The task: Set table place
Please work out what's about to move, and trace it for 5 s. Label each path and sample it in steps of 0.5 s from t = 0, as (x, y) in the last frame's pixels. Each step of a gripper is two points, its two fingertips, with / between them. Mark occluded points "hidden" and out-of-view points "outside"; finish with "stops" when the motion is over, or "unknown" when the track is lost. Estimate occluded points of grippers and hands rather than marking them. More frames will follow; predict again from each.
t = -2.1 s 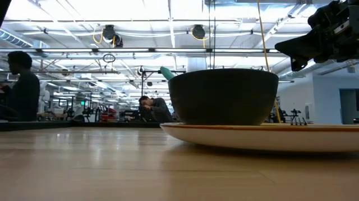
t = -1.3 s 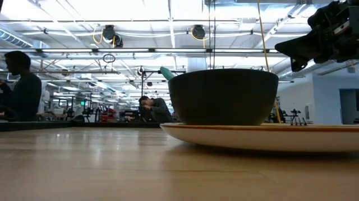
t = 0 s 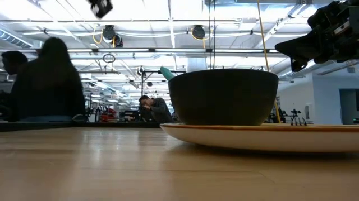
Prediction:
robot's left gripper: outside (121, 33)/(121, 33) (113, 12)/(113, 12) (101, 28)/(101, 28) (90, 18)/(90, 18) (97, 45)/(97, 45) (91, 44)/(91, 44) (82, 41)/(82, 41) stops
robot's right gripper: (281, 64)/(281, 64) (281, 64)/(281, 64) (281, 64)/(281, 64) (280, 61)/(280, 61) (275, 58)/(275, 58) (271, 55)/(271, 55) (273, 55)/(273, 55) (279, 45)/(279, 45) (285, 48)/(285, 48) (284, 59)/(284, 59) (284, 60)/(284, 60)

